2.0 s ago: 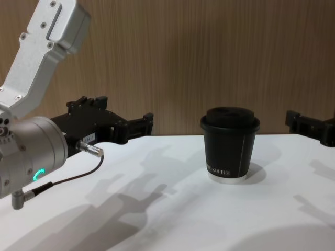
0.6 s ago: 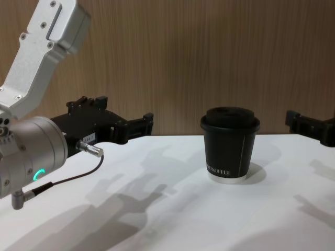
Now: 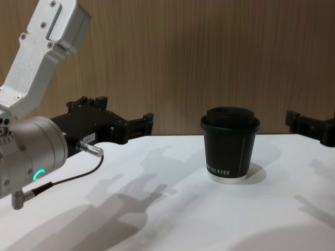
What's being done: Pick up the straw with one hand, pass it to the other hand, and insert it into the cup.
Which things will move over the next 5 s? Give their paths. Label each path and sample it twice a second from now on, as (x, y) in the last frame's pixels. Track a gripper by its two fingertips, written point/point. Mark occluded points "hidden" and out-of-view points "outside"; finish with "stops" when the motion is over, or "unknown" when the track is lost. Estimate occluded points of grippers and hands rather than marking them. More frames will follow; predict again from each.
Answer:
right gripper: (290, 118)/(334, 107) (298, 118)/(334, 107) outside outside outside outside outside outside outside outside outside

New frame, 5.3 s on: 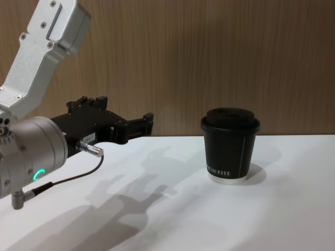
white straw: hidden hidden hidden hidden hidden hidden hidden (332, 74) (326, 72) (316, 70) (309, 63)

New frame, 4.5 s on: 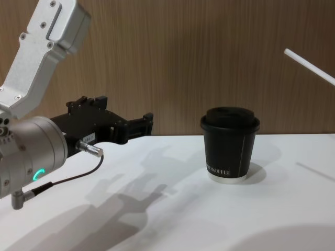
white straw: (316, 70) (309, 63) (306, 60) stops
left gripper: (104, 101)/(150, 119) (104, 101)/(150, 119) (109, 99)/(154, 117) (127, 85)/(173, 100) (164, 70)/(210, 73) (204, 67)/(249, 55) (234, 71)/(275, 46) (251, 64)/(288, 29) (262, 60)/(295, 18) (269, 59)/(300, 19) (276, 54)/(297, 26)

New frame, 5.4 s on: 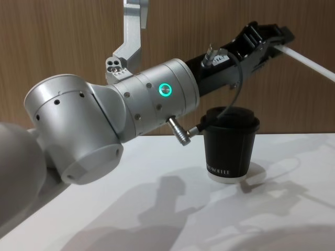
white straw: (306, 62) (306, 73) (306, 85) (302, 84) (295, 67) (281, 56) (263, 50) (245, 44) (231, 44) (223, 47) (221, 48)
left gripper: (281, 48)/(291, 35) (285, 44)/(287, 40) (282, 44)/(284, 41) (276, 27)/(279, 24) (270, 6)/(272, 5) (266, 0)/(268, 0) (261, 0)/(263, 0) (247, 0)/(250, 0) (235, 0)/(237, 0) (229, 0)/(231, 0) (229, 0)/(231, 0)

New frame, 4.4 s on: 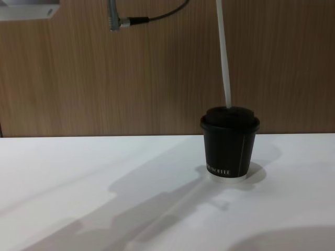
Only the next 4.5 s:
white straw: (223, 47) (221, 48) (219, 50) (220, 58) (220, 66) (221, 97) (226, 102) stops
left gripper: (229, 0)/(231, 0) (229, 0)/(231, 0) (229, 0)/(232, 0) (233, 1)/(235, 0) (236, 2)/(239, 1) (226, 8)/(250, 6) (222, 28)/(262, 27) (221, 42)/(262, 43) (222, 54)/(259, 59) (222, 61)/(257, 68)

